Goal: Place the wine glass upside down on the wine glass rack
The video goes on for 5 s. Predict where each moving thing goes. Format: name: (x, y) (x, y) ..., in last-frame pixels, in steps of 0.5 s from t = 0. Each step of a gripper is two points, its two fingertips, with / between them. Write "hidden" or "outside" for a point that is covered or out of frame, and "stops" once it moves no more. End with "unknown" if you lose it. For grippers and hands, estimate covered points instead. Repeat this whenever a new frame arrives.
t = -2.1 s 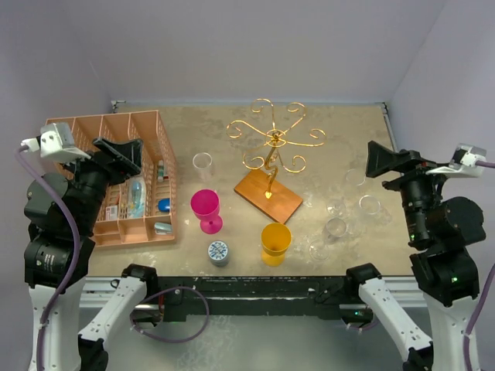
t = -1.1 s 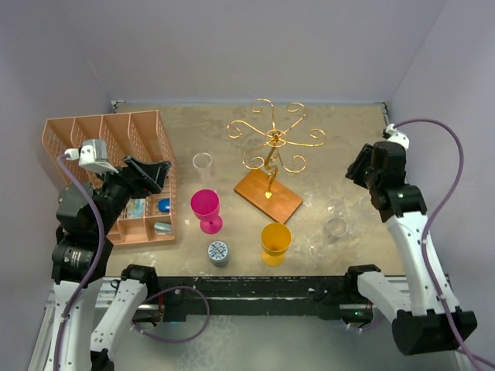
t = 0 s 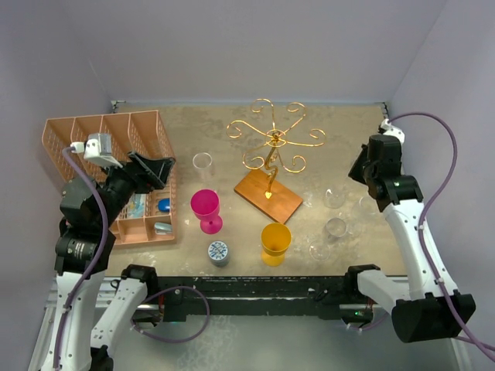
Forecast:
clear champagne flute: (347, 183) (354, 131) (346, 111) (336, 97) (327, 100) (323, 102) (321, 101) (309, 94) (291, 98) (289, 120) (301, 138)
robot's left gripper: (153, 160)/(172, 157) (169, 136)/(182, 132) (216, 101)/(222, 94) (282, 101)/(289, 90) (294, 95)/(299, 82) (291, 84)/(293, 76) (292, 74)/(293, 70) (291, 66)/(291, 66) (266, 53)/(267, 53) (290, 85)/(290, 85) (312, 104)/(312, 105)
robot's right gripper: (357, 169)/(357, 169) (374, 128)/(374, 128) (371, 107)/(371, 108) (367, 107)/(367, 107) (359, 112)/(359, 112) (355, 117)/(355, 117) (351, 122)/(351, 122) (344, 129)/(351, 128) (333, 139)/(355, 130) (317, 135)/(331, 114) (299, 131)/(305, 117)

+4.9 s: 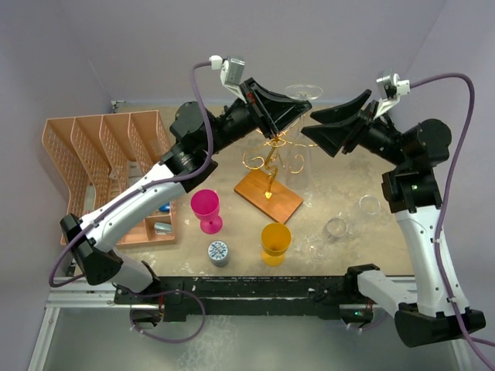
clear champagne flute: (300, 138) (305, 139) (314, 141) (340, 138) (341, 142) (335, 146) (317, 148) (313, 151) (307, 154) (305, 157) (311, 158)
robot's left gripper: (309, 102)/(309, 102) (314, 105)/(315, 106) (306, 100)/(312, 108) (265, 113)/(275, 121) (235, 136)/(248, 141) (229, 140)/(243, 144) stops
robot's right gripper: (304, 128)/(312, 114) (298, 128)/(300, 125) (311, 126)/(311, 126) (342, 123)/(343, 123) (335, 135)/(336, 135) (330, 135)/(331, 135) (320, 136)/(321, 135) (315, 138)/(315, 138) (309, 142)/(310, 141) (307, 146)/(307, 146) (314, 148)/(314, 147)

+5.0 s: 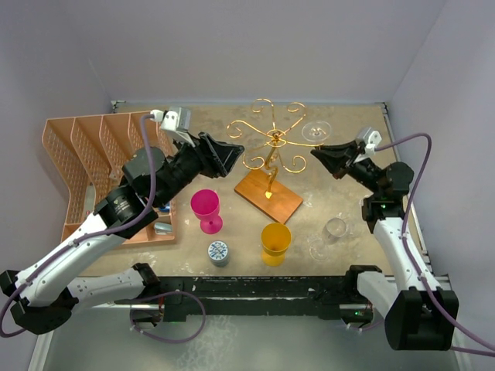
clear wide wine glass: (363, 214) (363, 214) (363, 214) (363, 214) (363, 214) (363, 214) (363, 214) (363, 214) (361, 211) (361, 203) (386, 159)
robot's left gripper: (228, 143)/(242, 146) (224, 142)/(238, 146) (220, 142)/(234, 145) (214, 144)/(229, 147) (206, 149)/(221, 153) (196, 158)/(210, 161) (197, 160)/(212, 163) (197, 161)/(212, 164) (193, 161)/(208, 163) (194, 161)/(210, 163) (223, 145)/(237, 148)
robot's right gripper: (314, 148)/(315, 147) (318, 141)/(319, 140) (314, 145)/(319, 141) (314, 150)/(327, 142) (330, 149)/(346, 146) (376, 166)/(389, 178) (371, 183)/(382, 196) (364, 195)/(371, 203) (368, 195)/(369, 196) (368, 189)/(369, 190) (395, 156)/(395, 157)

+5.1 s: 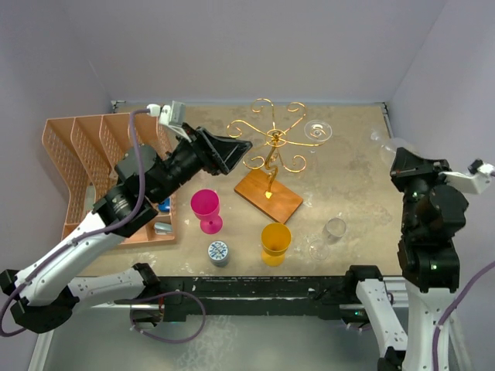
clear wide wine glass: (393, 148) (394, 119) (371, 110) (350, 110) (338, 115) (330, 119) (324, 118) (316, 114) (309, 134) (306, 159) (307, 167)
robot's left gripper: (236, 139)/(249, 142) (265, 118)/(274, 119) (299, 100)/(304, 96) (311, 101)/(312, 95) (313, 99)/(315, 93) (305, 93)/(305, 90) (306, 91)/(307, 90) (300, 80)/(301, 79) (303, 99)/(304, 100) (313, 136)/(314, 137) (317, 142)/(318, 143)
robot's right gripper: (403, 149)/(404, 150) (407, 129)/(408, 129) (392, 129)/(393, 129) (376, 127)/(376, 127) (361, 135)/(361, 134) (349, 146)/(349, 145) (346, 150)/(348, 146) (355, 148)/(368, 146) (348, 144)/(367, 135) (322, 158)/(334, 140) (315, 166)/(322, 151)

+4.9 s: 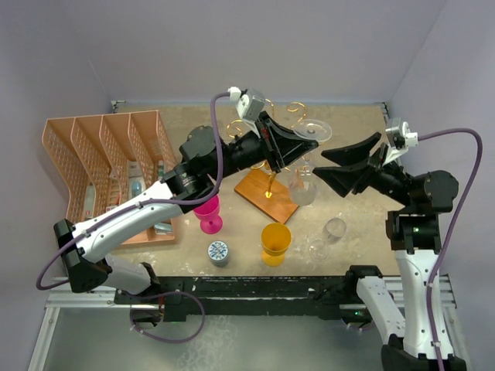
clear wide wine glass: (306, 166) (314, 173) (317, 175) (310, 172) (318, 166) (315, 174) (306, 175) (297, 177) (292, 177) (289, 180) (291, 183)
robot's left gripper: (316, 140)/(317, 141) (328, 151)/(328, 152) (330, 153)/(331, 154) (325, 146)/(329, 153) (262, 138)/(275, 147) (243, 142)/(258, 150) (238, 144)/(254, 150) (229, 144)/(245, 149) stops
robot's right gripper: (315, 167)/(322, 151) (314, 164)/(318, 156) (312, 165)/(313, 163) (308, 159)/(308, 159) (316, 155)/(317, 155) (314, 163)/(314, 162) (305, 164)/(306, 164) (294, 167)/(294, 166) (289, 167)/(289, 166) (284, 171)/(284, 170) (286, 177)/(286, 176)

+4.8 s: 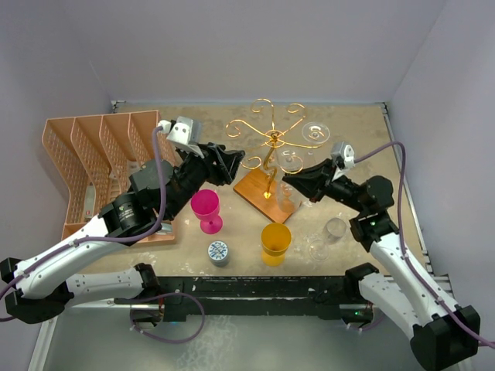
robot's left gripper: (226, 146)/(243, 151) (224, 145)/(240, 150) (223, 147)/(240, 152) (229, 148)/(245, 153) (232, 150)/(248, 155) (232, 150)/(249, 155) (232, 150)/(248, 156) (228, 153)/(246, 159) (195, 178)/(210, 179) (213, 199)/(224, 199) (216, 200)/(217, 200)
robot's right gripper: (285, 175)/(285, 174) (288, 174)/(288, 174) (289, 173)/(290, 172) (289, 181)/(289, 181) (292, 184)/(292, 183) (295, 179)/(296, 179) (289, 187)/(300, 174) (302, 184)/(318, 173) (324, 166)/(343, 159) (323, 137)/(343, 128) (307, 124)/(325, 113)

